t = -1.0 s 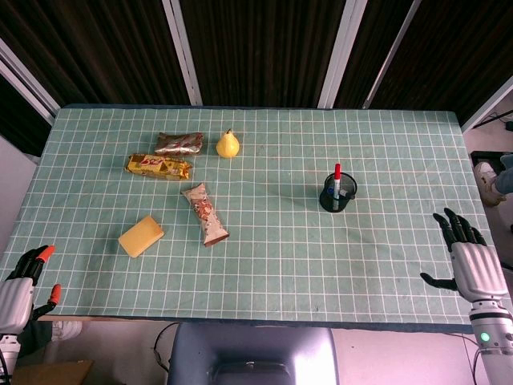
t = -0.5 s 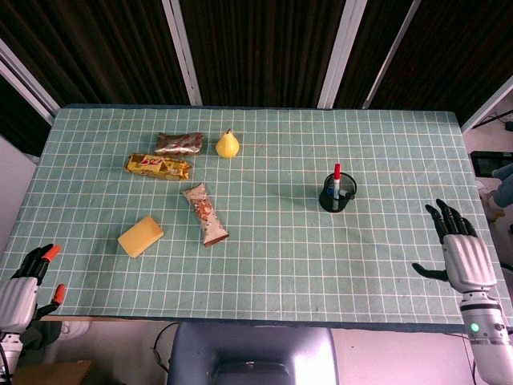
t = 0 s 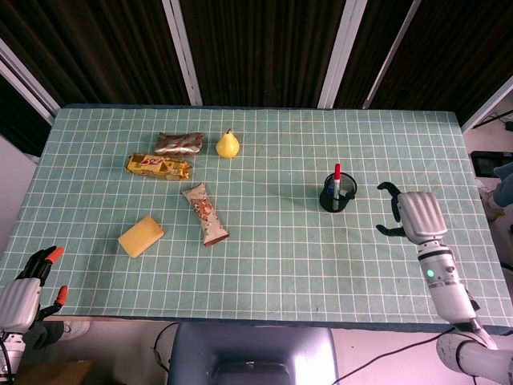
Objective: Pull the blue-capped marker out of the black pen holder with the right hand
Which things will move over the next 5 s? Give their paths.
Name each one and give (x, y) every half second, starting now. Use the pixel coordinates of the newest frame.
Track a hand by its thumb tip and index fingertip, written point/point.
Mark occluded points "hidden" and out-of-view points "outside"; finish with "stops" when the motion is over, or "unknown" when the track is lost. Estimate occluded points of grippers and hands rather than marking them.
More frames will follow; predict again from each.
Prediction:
blue-capped marker: (331, 195) (331, 195) (331, 195) (331, 195) (331, 194) (333, 192) (333, 186) (313, 180) (304, 211) hidden (313, 224)
right robot hand: (378, 227)/(378, 187) (343, 204)/(344, 178) (334, 198)/(333, 178) (331, 196)/(328, 184) (330, 194)/(327, 185) (331, 192)/(329, 183) (331, 184)/(332, 176) (315, 184)/(314, 174) (303, 219)/(301, 211) (316, 225)/(308, 209) (316, 229)/(300, 200)

